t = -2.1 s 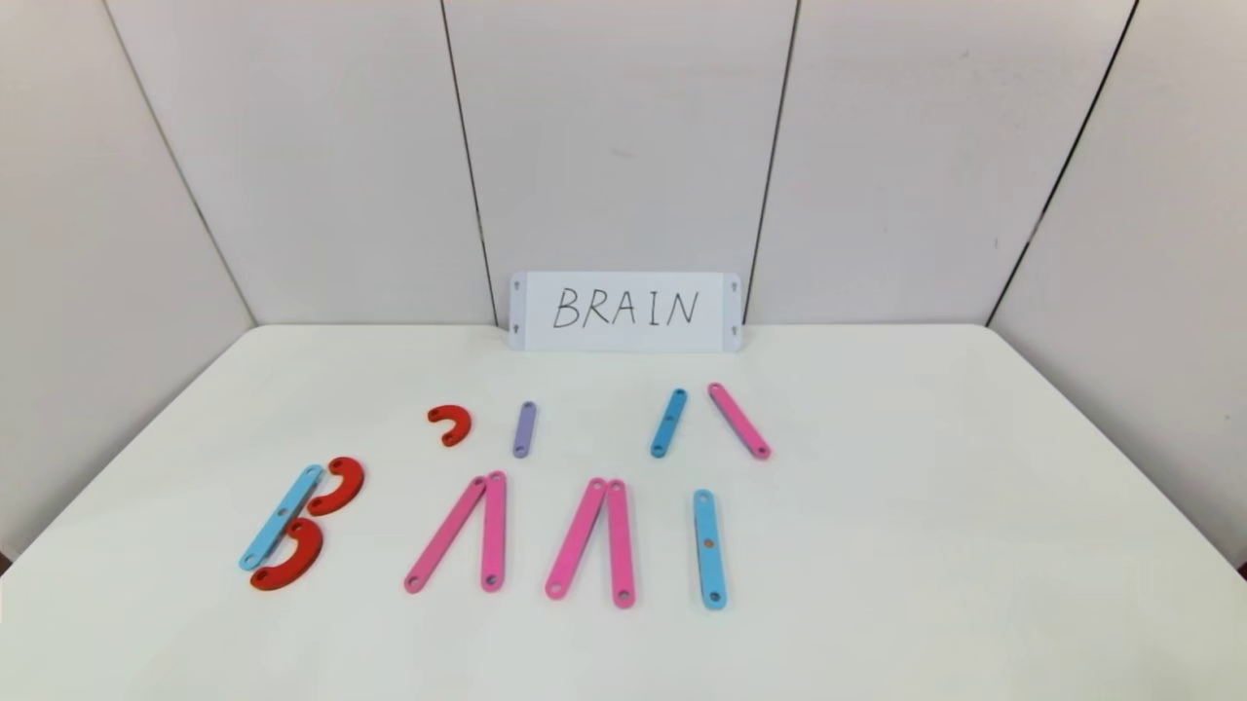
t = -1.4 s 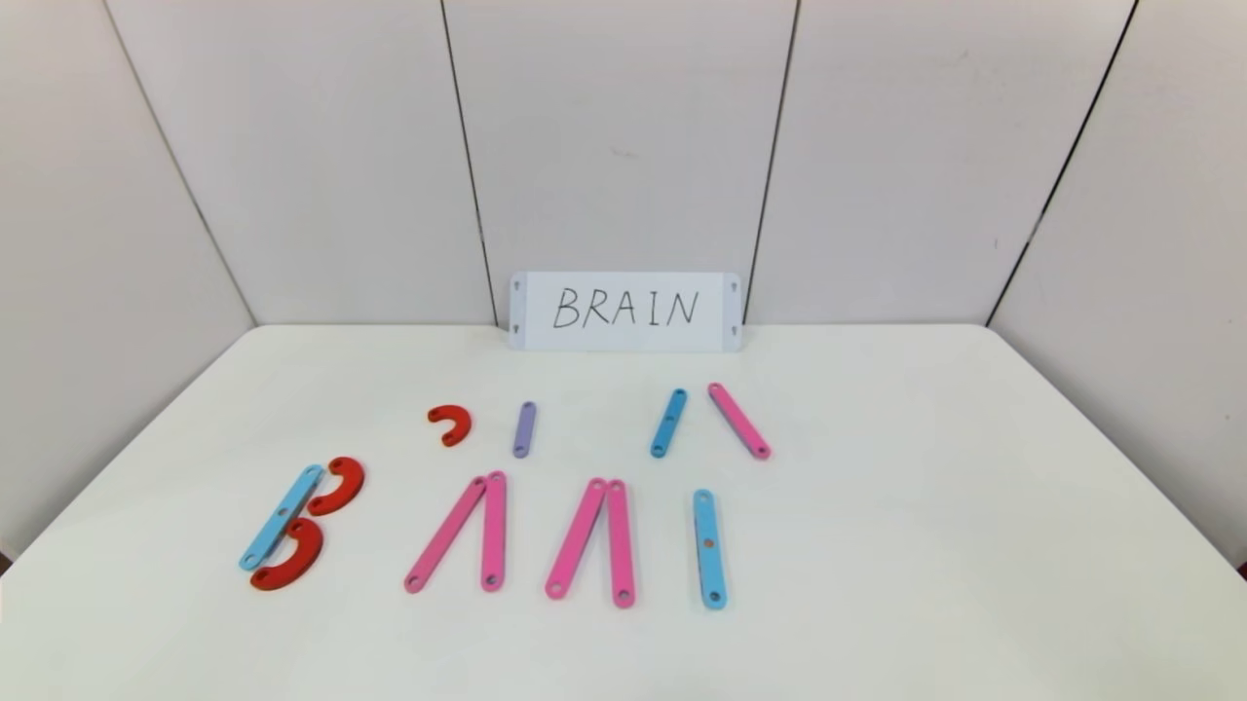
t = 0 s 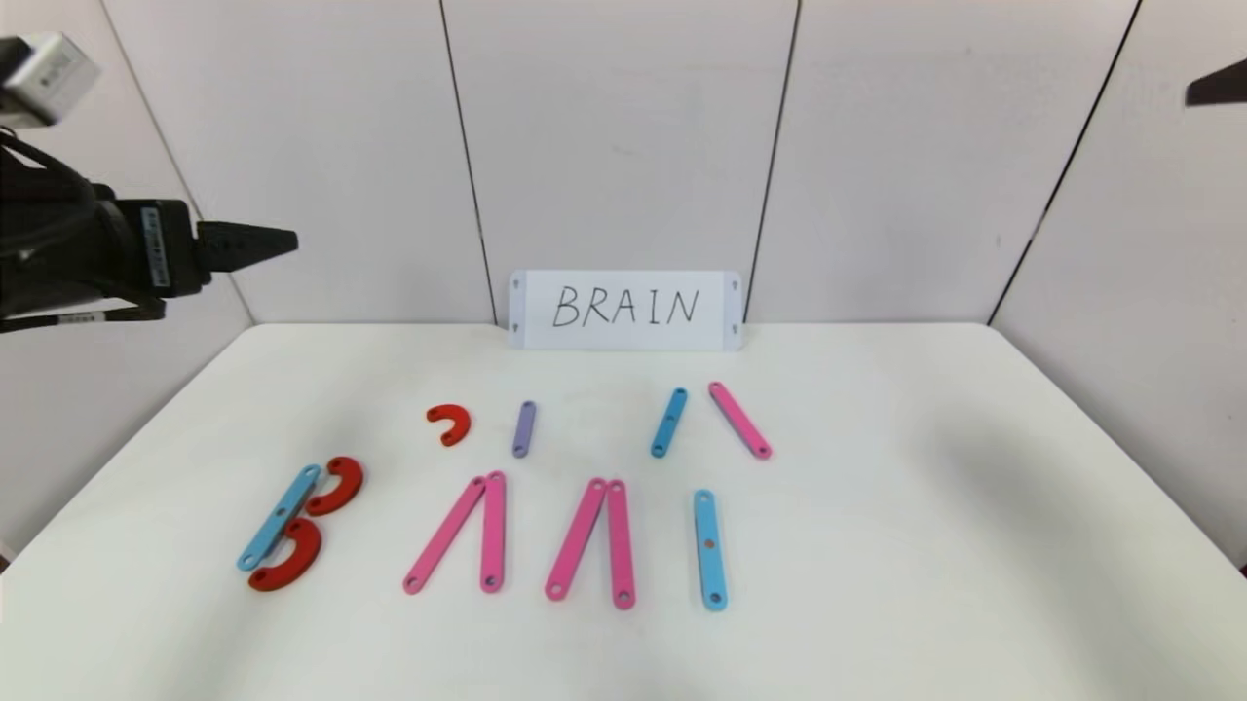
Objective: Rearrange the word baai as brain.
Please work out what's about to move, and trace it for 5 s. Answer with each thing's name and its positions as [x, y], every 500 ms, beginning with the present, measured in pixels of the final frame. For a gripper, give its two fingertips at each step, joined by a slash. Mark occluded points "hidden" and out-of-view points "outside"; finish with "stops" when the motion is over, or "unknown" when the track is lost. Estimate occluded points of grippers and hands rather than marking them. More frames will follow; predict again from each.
robot's left gripper: [174, 243]/[285, 243] [256, 330]/[348, 329] [272, 382]/[361, 381] [289, 403]/[376, 403] [328, 435]/[412, 440] [344, 482]/[429, 494] [356, 498]/[439, 516] [366, 511]/[448, 532] [364, 517]/[447, 539] [368, 524]/[449, 546] [381, 531]/[461, 557]
robot's right gripper: [1204, 91]/outside [1004, 278]/[1118, 288] [969, 369]/[1075, 377] [962, 395]/[1066, 399] stops

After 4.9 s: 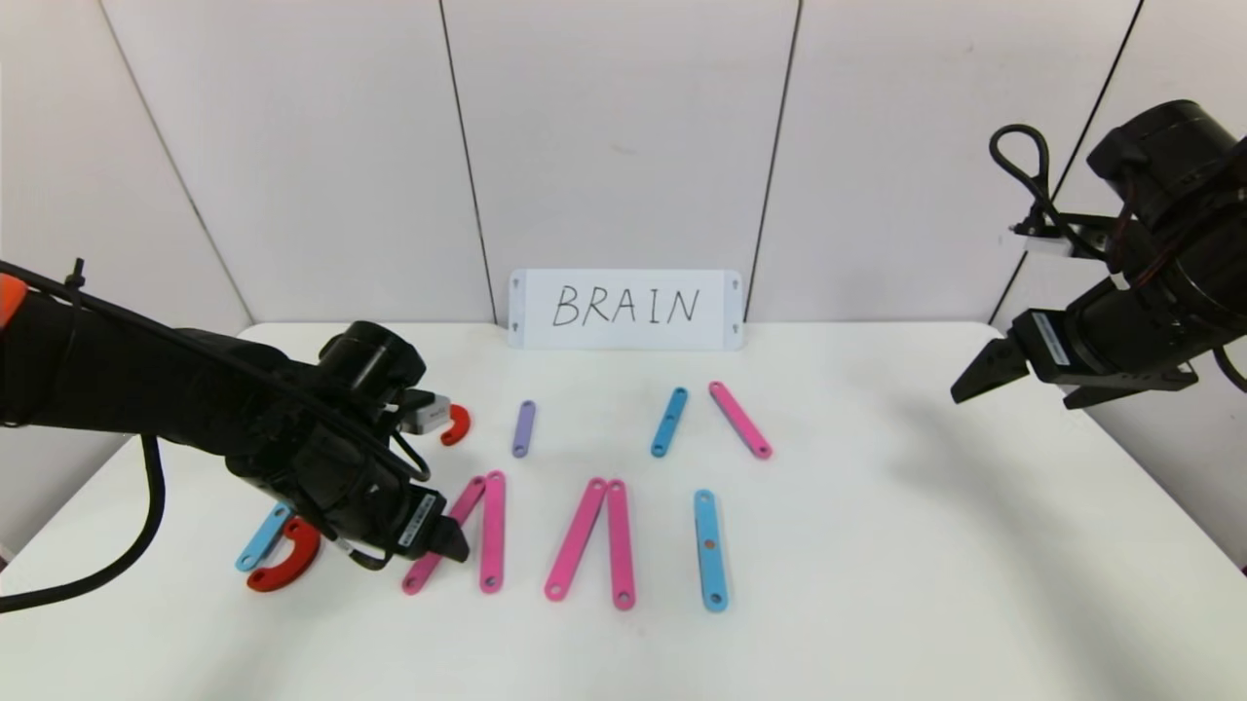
long pink strip: [444, 534] [444, 534] [444, 535] [444, 534] [446, 517] [453, 460] [434, 402] [387, 372] [379, 373] [384, 394] [386, 395]
robot's left gripper: [380, 529]/[460, 555] [383, 534]/[462, 561] [385, 536]/[461, 564] [406, 547]/[438, 559] [416, 551]/[426, 555] [440, 484]/[451, 487] [424, 430]/[434, 431] [380, 393]/[390, 393] [375, 395]/[385, 394] [375, 408]/[388, 408] [354, 408]/[412, 405]

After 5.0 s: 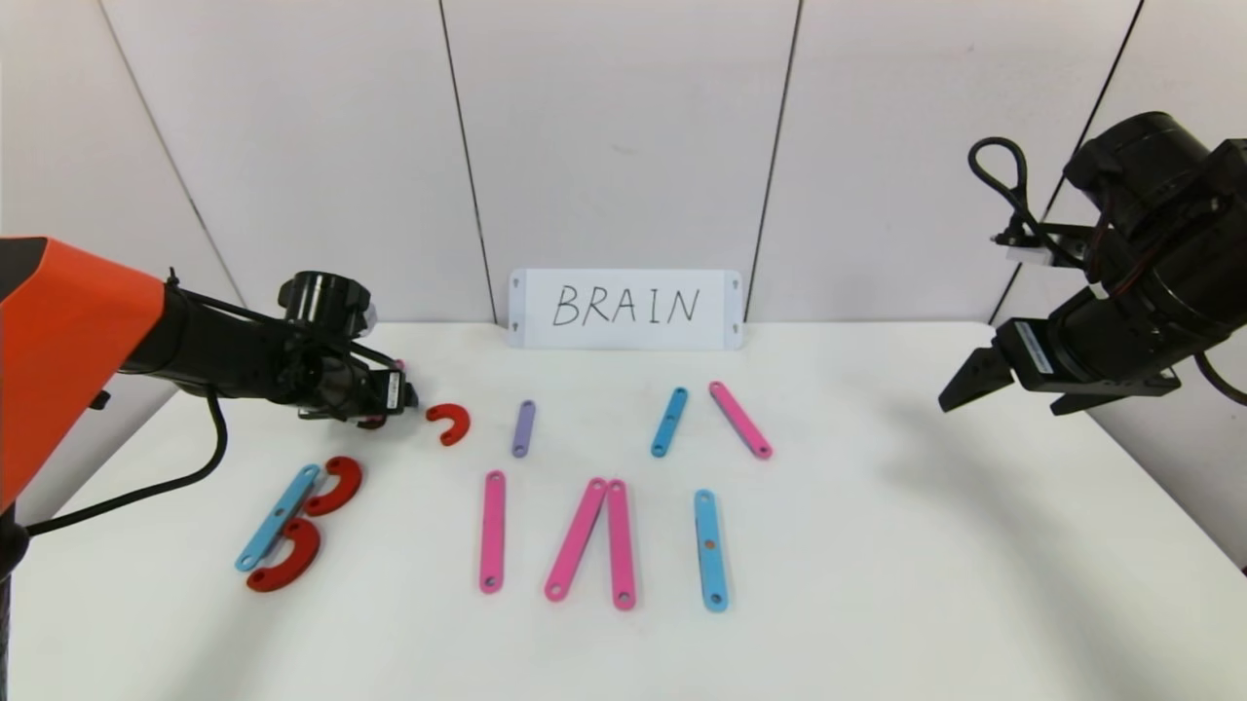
long pink strip: [493, 532] [493, 532] [493, 532] [493, 532] [493, 532] [493, 532] [493, 532] [493, 532] [493, 532] [498, 512] [506, 481]
robot's left gripper: [354, 408]/[412, 405] [341, 404]/[420, 397] [364, 432]/[454, 422] [394, 481]/[490, 467] [419, 511]/[515, 503] [429, 518]/[523, 512] [437, 525]/[530, 521] [438, 528]/[531, 524] [450, 526]/[518, 523] [476, 524]/[490, 524] [480, 497]/[494, 496]

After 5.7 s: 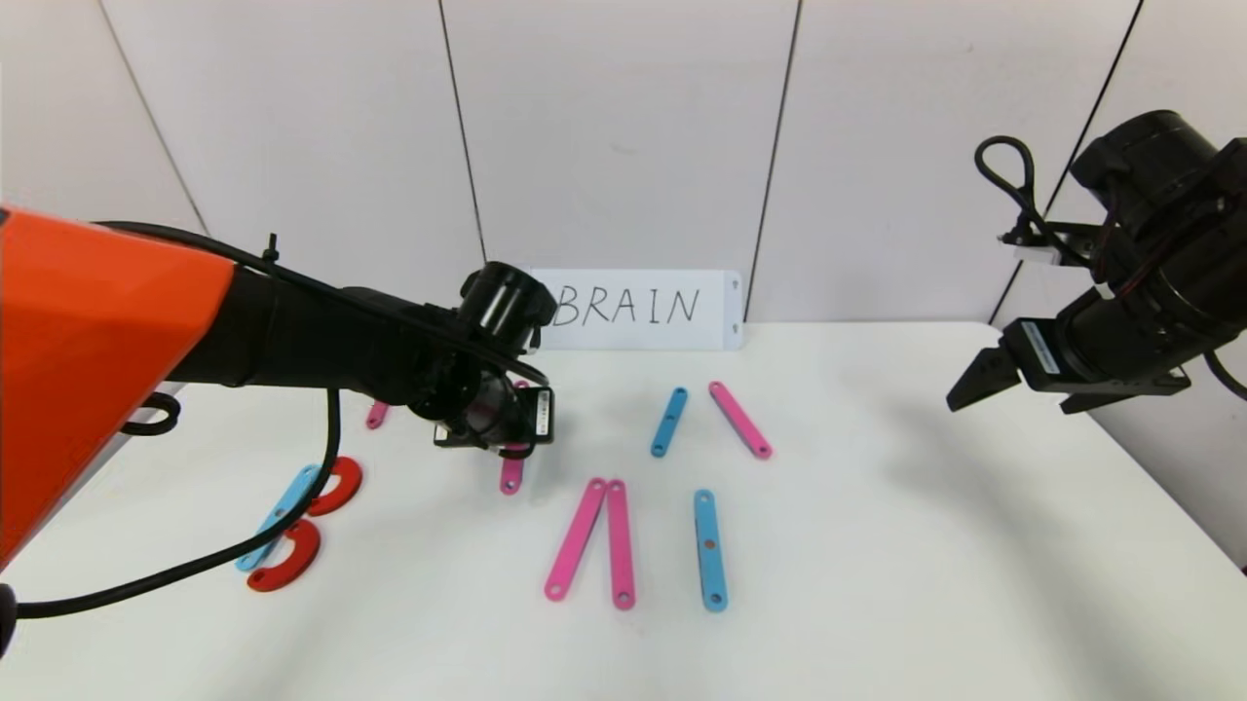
long pink strip: [516, 438] [547, 428] [578, 417] [597, 416] [606, 419] [615, 422] [600, 412] stops
robot's left gripper: [514, 430]/[526, 430] [547, 401]/[559, 401] [577, 400]/[588, 401] [600, 411]/[611, 412] [613, 419]/[624, 420] [612, 419]/[628, 421] [591, 407]/[654, 410] [586, 408]/[659, 412] [592, 407]/[666, 408] [581, 386]/[655, 384] [484, 365]/[561, 360]

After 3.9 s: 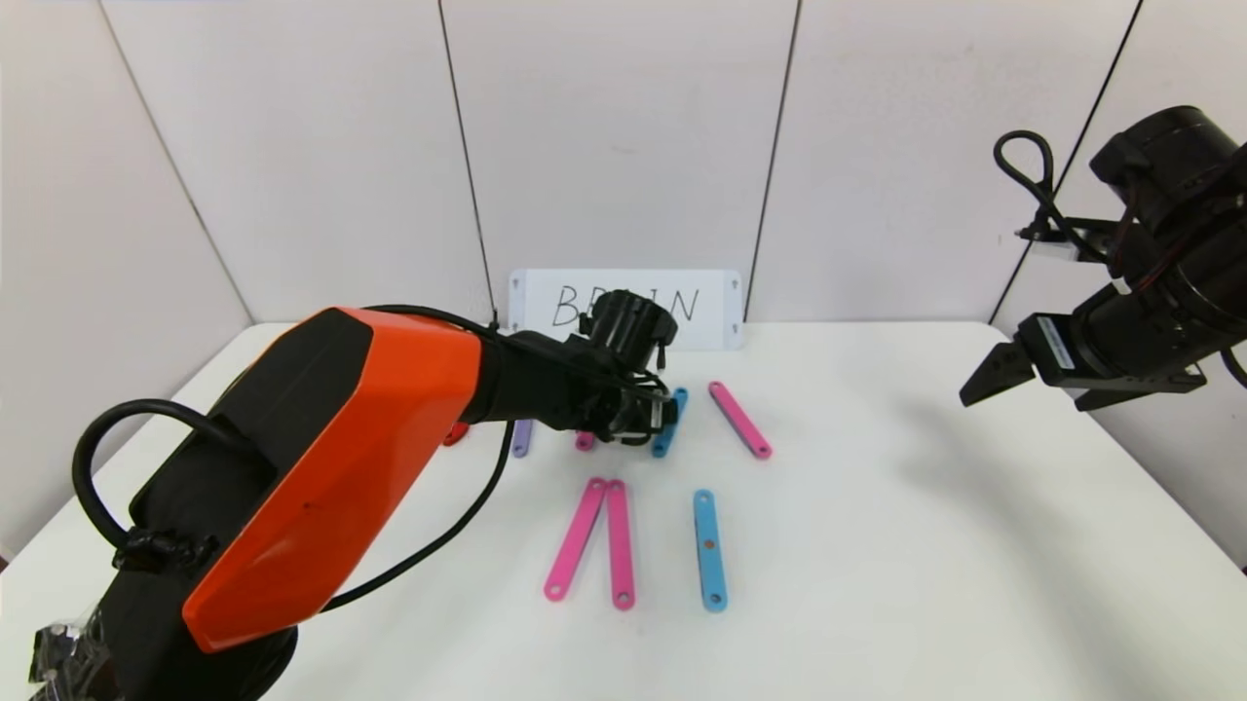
robot's left gripper: [592, 411]/[665, 413] [587, 392]/[661, 391] [526, 365]/[603, 361] [366, 364]/[452, 357] [311, 366]/[399, 357] [316, 379]/[398, 367] [325, 389]/[402, 376] [326, 389]/[402, 377] [338, 388]/[412, 375] [340, 392]/[414, 381] [339, 396]/[412, 386]

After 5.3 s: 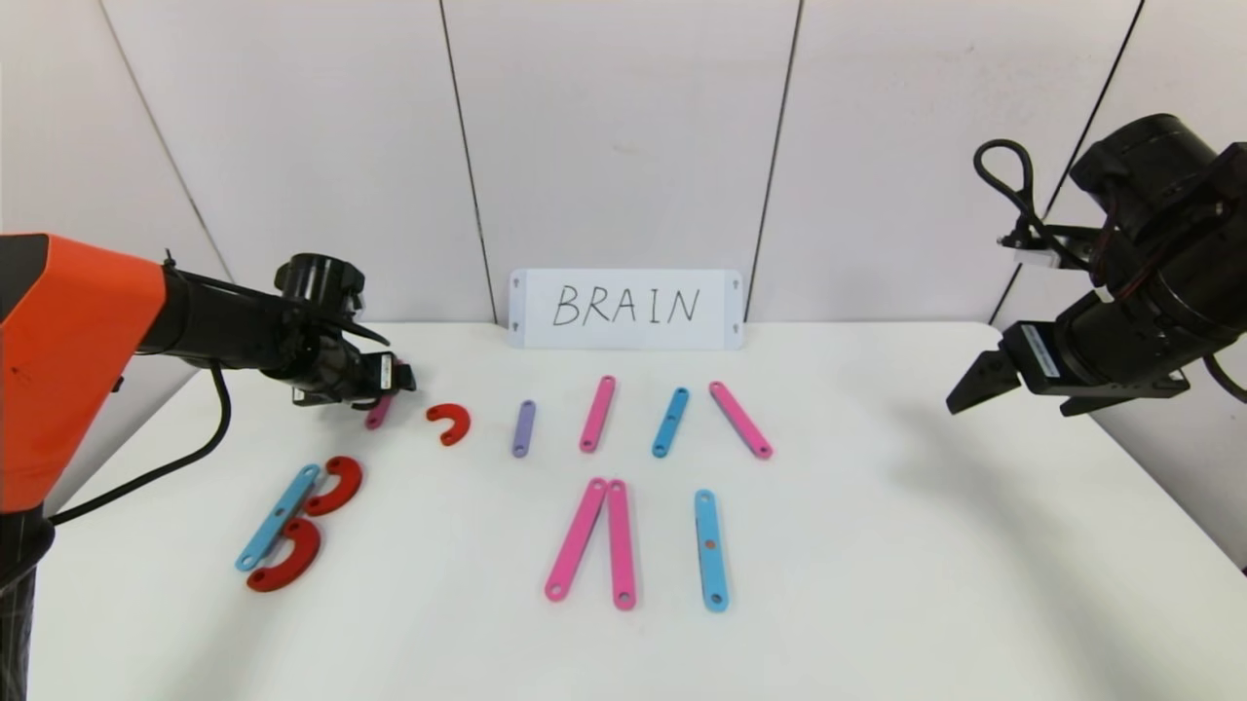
long pink strip: [386, 395] [386, 395] [386, 395] [382, 395] [382, 390] [382, 380] [365, 403] [336, 453] [314, 499] [333, 514] [353, 530]
robot's left gripper: [338, 398]/[411, 389] [339, 400]/[412, 391] [348, 399]/[404, 392] [372, 396]/[382, 394] [373, 392]/[383, 391] [375, 377]/[385, 376] [353, 394]/[364, 393] [308, 447]/[321, 446] [306, 500]/[320, 500] [323, 524]/[337, 524] [344, 531]/[357, 531]
robot's right gripper: [958, 405]/[1061, 406] [958, 405]/[1062, 406] [958, 405]/[1062, 406] [959, 403]/[1063, 405] [960, 402]/[1064, 404] [960, 402]/[1064, 404] [967, 399]/[1073, 400] [978, 392]/[1086, 395] stops

